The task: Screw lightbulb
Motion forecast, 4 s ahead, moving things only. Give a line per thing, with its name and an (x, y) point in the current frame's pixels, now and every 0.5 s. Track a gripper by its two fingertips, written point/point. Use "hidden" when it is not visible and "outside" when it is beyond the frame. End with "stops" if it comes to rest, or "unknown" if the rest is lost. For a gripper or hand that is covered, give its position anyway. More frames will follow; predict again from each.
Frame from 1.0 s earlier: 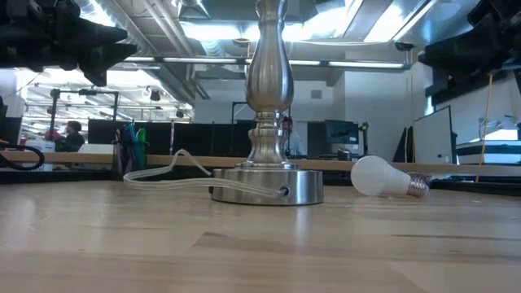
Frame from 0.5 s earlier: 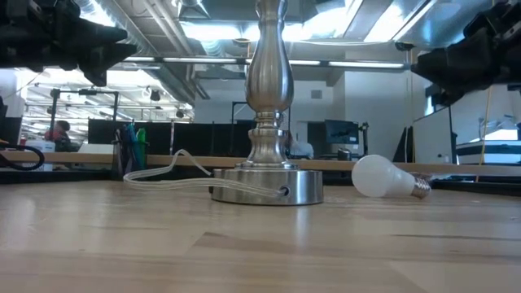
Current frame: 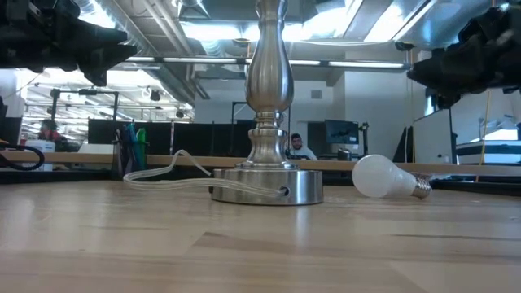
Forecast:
left gripper: (137, 50)/(127, 36) (137, 53)/(127, 38) (137, 50)/(127, 37) (136, 55)/(127, 43) (136, 61)/(126, 49) stops
right gripper: (406, 75)/(414, 65) (414, 71)/(424, 62) (407, 81)/(416, 72) (406, 84)/(414, 75) (404, 87)/(412, 78) stops

